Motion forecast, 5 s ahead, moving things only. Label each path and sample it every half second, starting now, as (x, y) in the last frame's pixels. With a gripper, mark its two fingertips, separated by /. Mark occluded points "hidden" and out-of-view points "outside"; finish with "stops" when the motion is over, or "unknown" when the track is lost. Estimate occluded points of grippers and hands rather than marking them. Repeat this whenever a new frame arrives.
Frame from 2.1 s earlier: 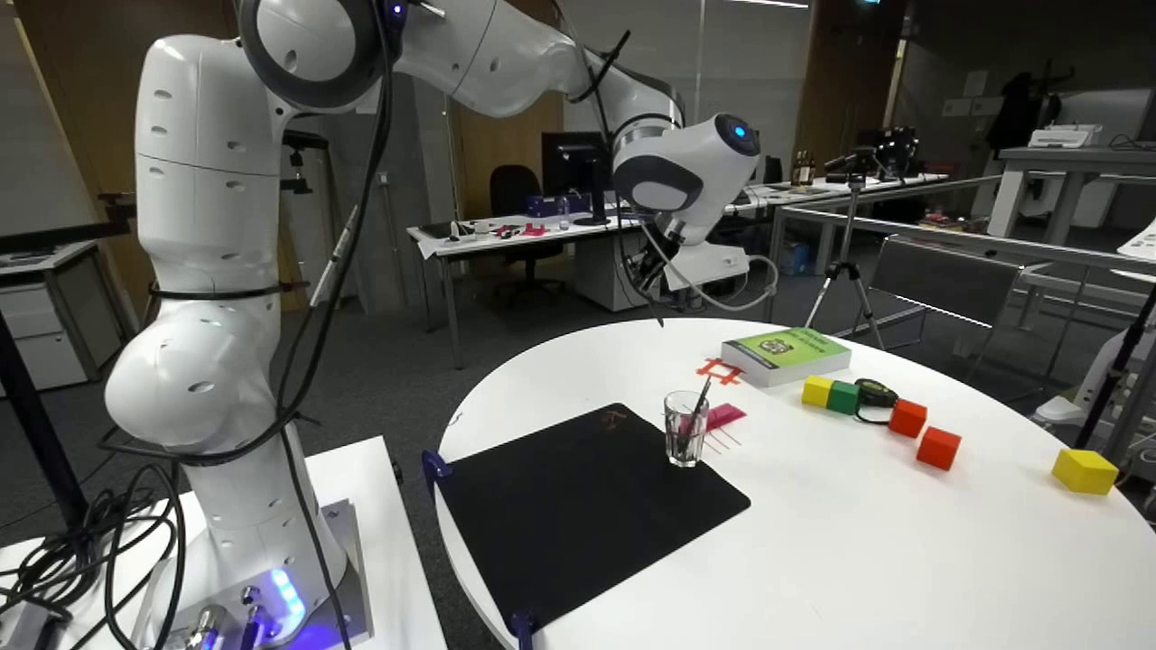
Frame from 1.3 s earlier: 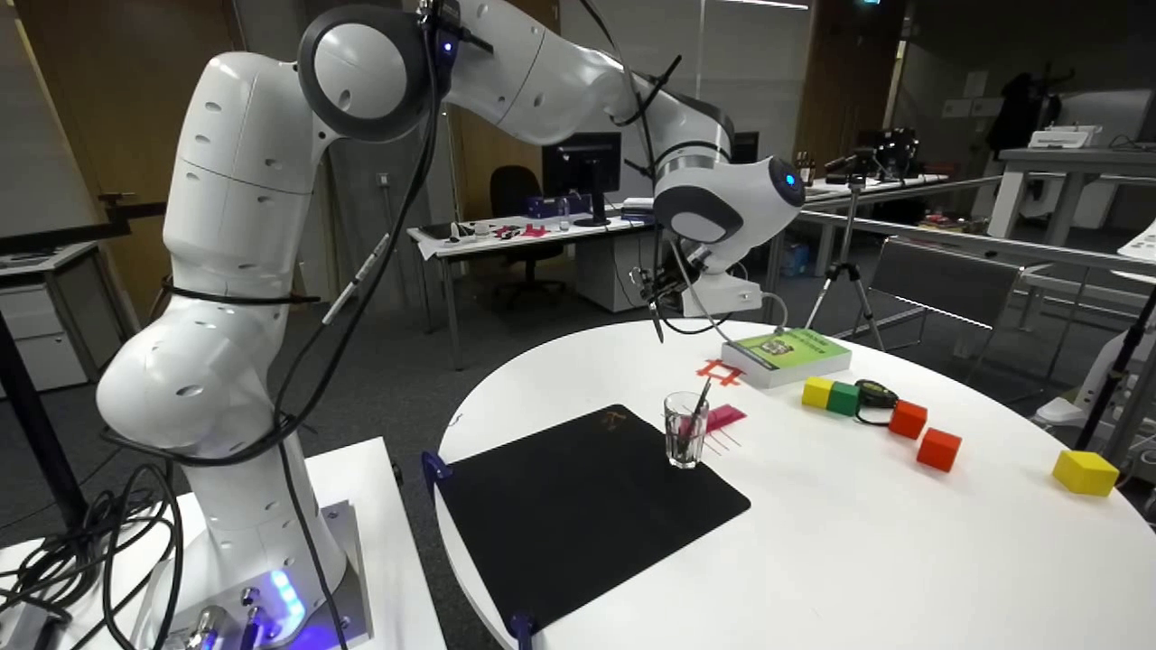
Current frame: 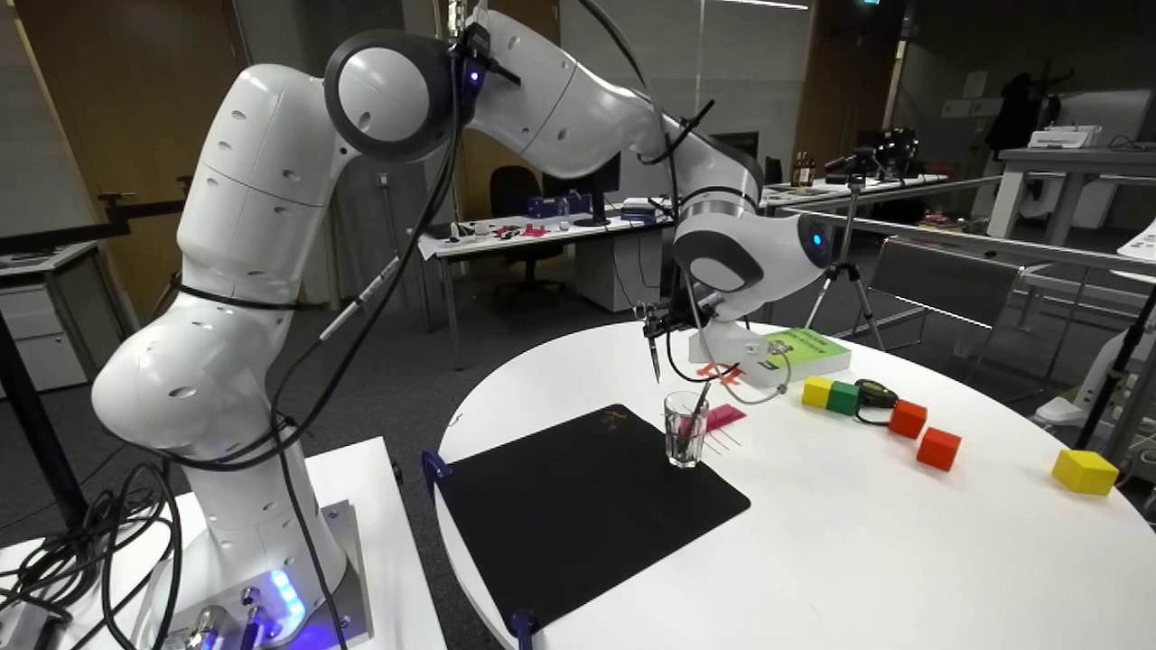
small metal scissors: (650, 341) (649, 352) (655, 347) (662, 346) (669, 350) (671, 355) (672, 358) (673, 367) (674, 386) stops
gripper: (653, 336)/(646, 336) (650, 348)/(643, 348) (656, 342)/(649, 342) (663, 342)/(657, 342) (669, 346)/(663, 346) (672, 351)/(666, 352) (673, 354)/(667, 354) (675, 358)/(669, 359) (683, 360)/(664, 362) (696, 358)/(662, 362) (694, 343)/(661, 349)

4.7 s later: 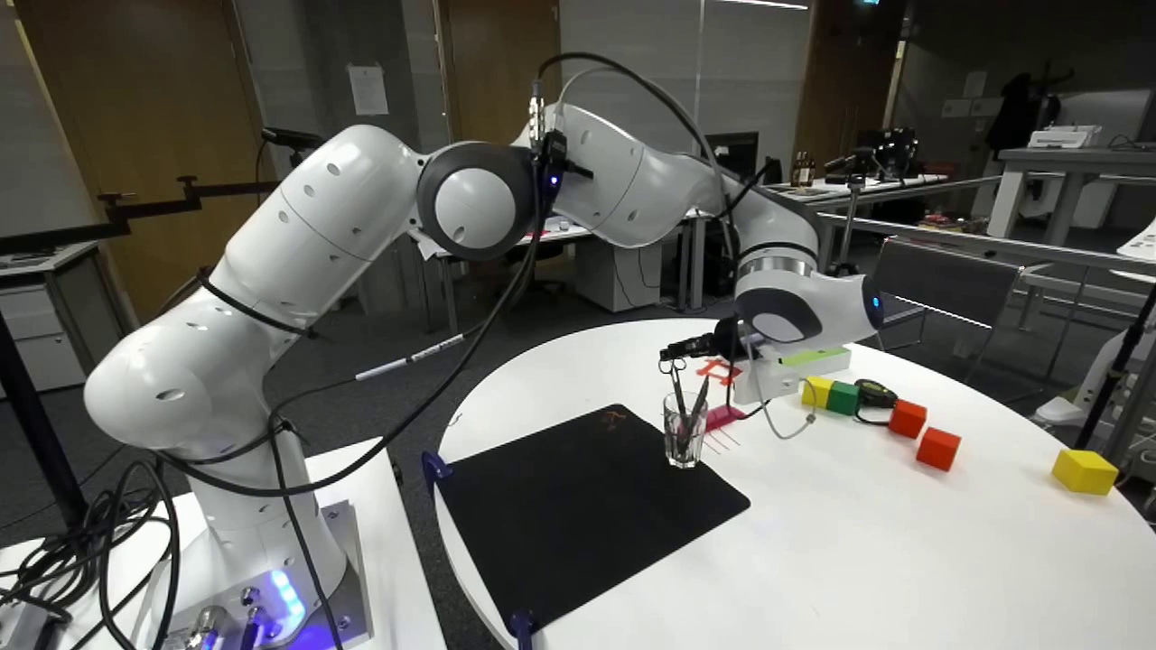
gripper: (693, 356)/(662, 359) (698, 326)/(665, 334) (700, 303)/(669, 316) (679, 311)/(650, 326) (683, 325)/(655, 347) (681, 341)/(652, 366) (689, 350)/(661, 378) (690, 356)/(666, 380) (684, 364)/(674, 374) (687, 352)/(687, 352) (692, 343)/(692, 343)

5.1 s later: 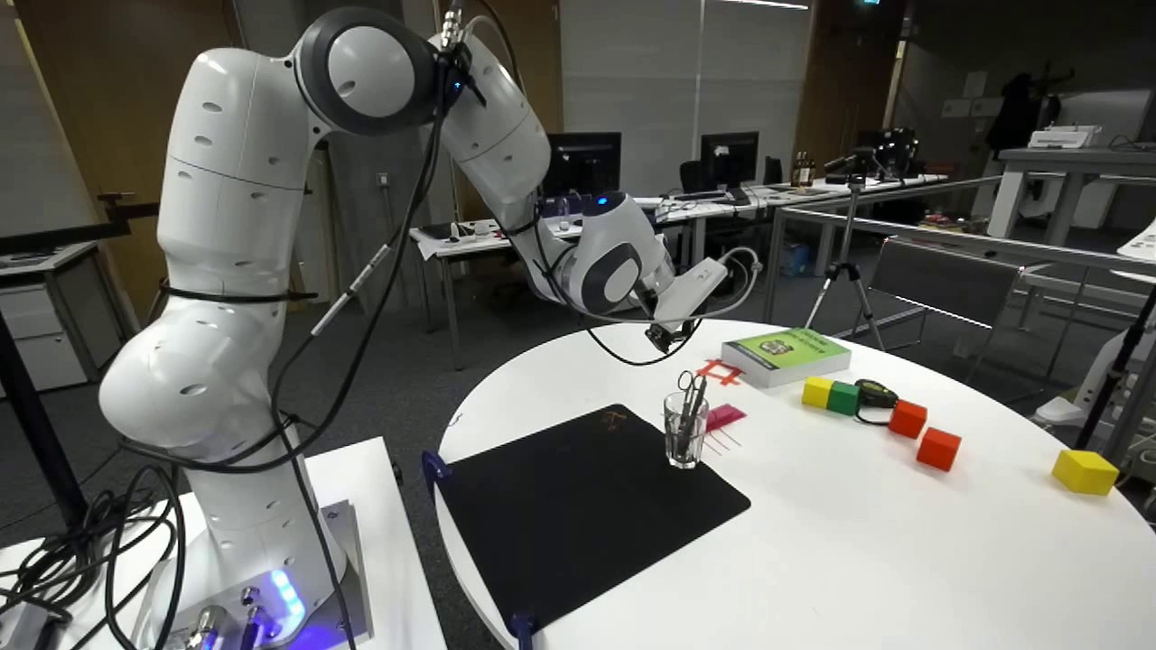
gripper: (690, 340)/(690, 340) (693, 300)/(675, 315) (728, 275)/(690, 306) (772, 288)/(726, 320) (799, 326)/(748, 353) (794, 374)/(745, 397) (776, 383)/(735, 409) (765, 388)/(732, 415) (778, 383)/(742, 409) (776, 380)/(736, 402) (773, 377)/(732, 397)

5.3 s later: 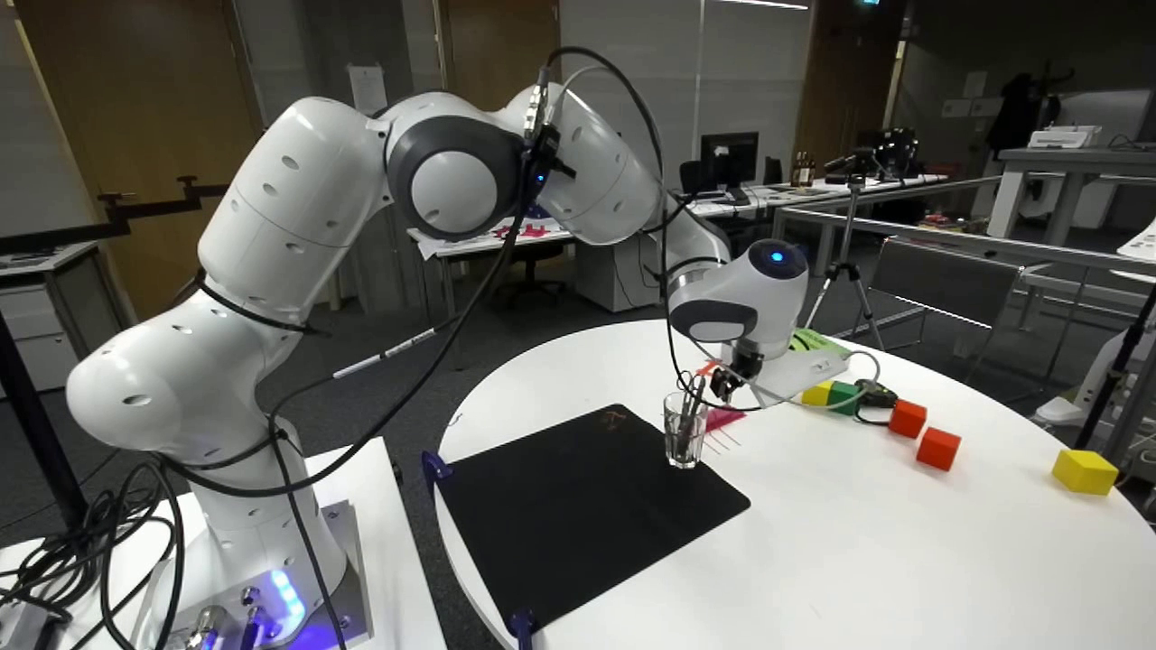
small metal scissors: (688, 410) (688, 410) (687, 410) (686, 410) (684, 410) (680, 409) (676, 408) (670, 405) (661, 403) (648, 403) (639, 404)
clear drinking glass: (685, 430) (685, 430) (685, 430) (684, 430) (682, 430) (678, 428) (674, 426) (669, 423) (661, 419) (646, 420) (637, 422)
dark flat utensil: (694, 415) (692, 415) (691, 415) (689, 415) (687, 415) (683, 414) (678, 413) (671, 411) (662, 408) (648, 408) (639, 409)
gripper: (769, 381)/(728, 401) (762, 390)/(722, 409) (759, 395)/(718, 414) (755, 398)/(715, 416) (756, 399)/(715, 417) (750, 401)/(710, 418) (745, 403)/(704, 419) (742, 400)/(700, 414) (732, 398)/(690, 410) (714, 401)/(673, 410) (703, 406)/(663, 414)

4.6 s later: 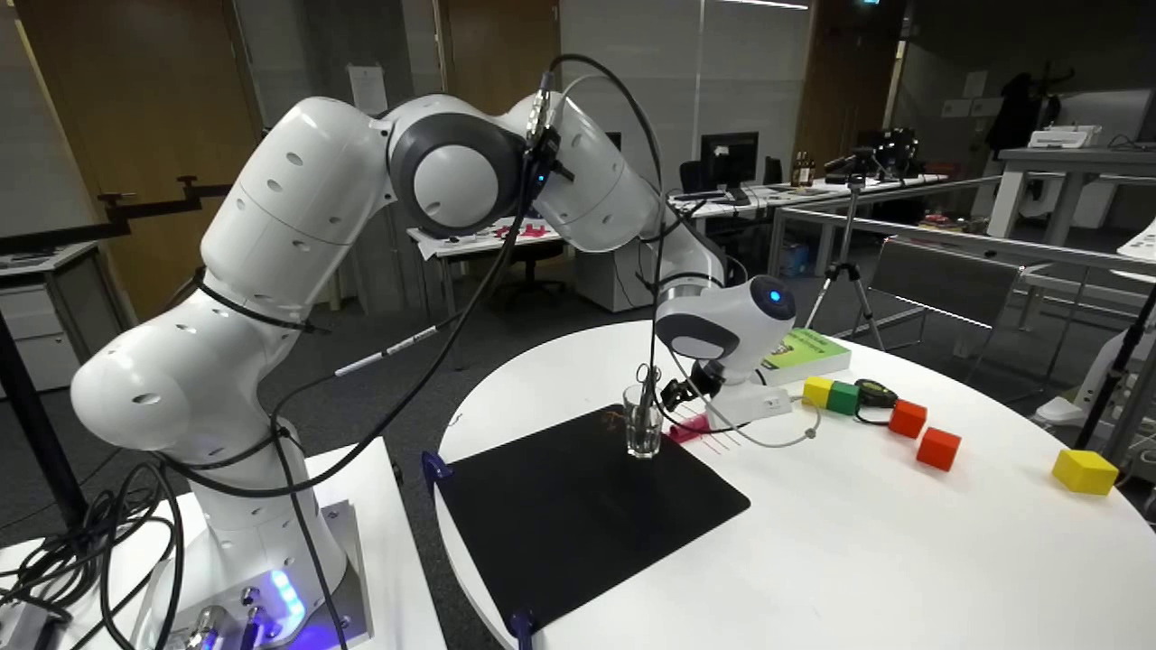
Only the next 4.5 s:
gripper: (711, 401)/(670, 410) (702, 407)/(662, 415) (696, 413)/(657, 420) (694, 411)/(655, 417) (708, 399)/(669, 408) (759, 336)/(715, 353) (738, 284)/(684, 289) (698, 266)/(644, 258) (656, 286)/(603, 282) (639, 294)/(587, 290)

